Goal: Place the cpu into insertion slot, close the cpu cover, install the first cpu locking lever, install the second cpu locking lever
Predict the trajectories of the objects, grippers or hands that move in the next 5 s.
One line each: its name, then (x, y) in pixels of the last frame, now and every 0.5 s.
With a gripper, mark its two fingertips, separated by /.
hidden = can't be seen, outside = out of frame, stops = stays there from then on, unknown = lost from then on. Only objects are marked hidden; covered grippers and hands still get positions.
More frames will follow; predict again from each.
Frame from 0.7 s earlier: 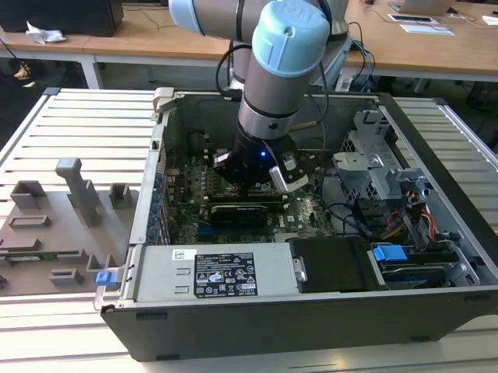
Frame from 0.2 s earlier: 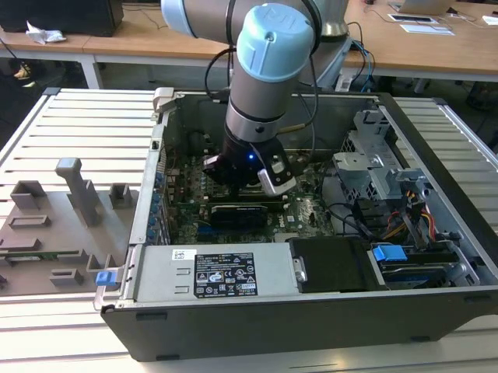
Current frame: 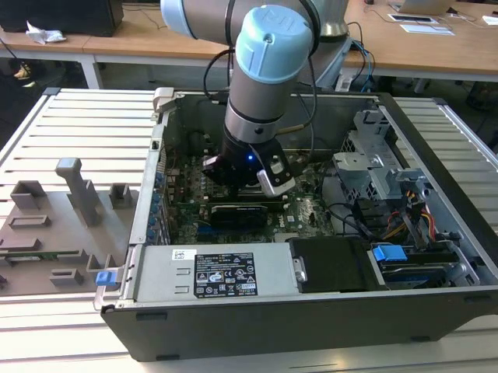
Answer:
gripper: (233, 194)/(233, 194) (231, 195)/(230, 195) (228, 193)/(227, 193) (227, 193)/(227, 193) (227, 192)/(226, 192) (227, 187)/(227, 187) (231, 183)/(231, 183) (244, 181)/(243, 181) (250, 180)/(249, 180) stops

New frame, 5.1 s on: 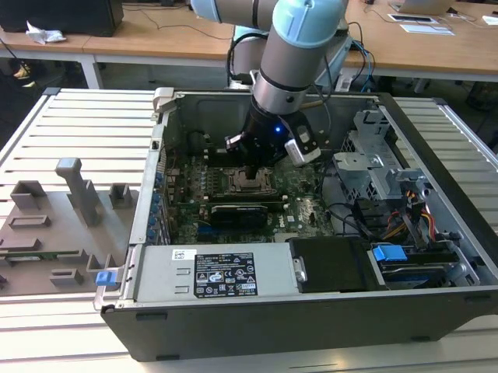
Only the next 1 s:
gripper: (251, 176)/(250, 176) (252, 162)/(252, 162) (252, 157)/(252, 157)

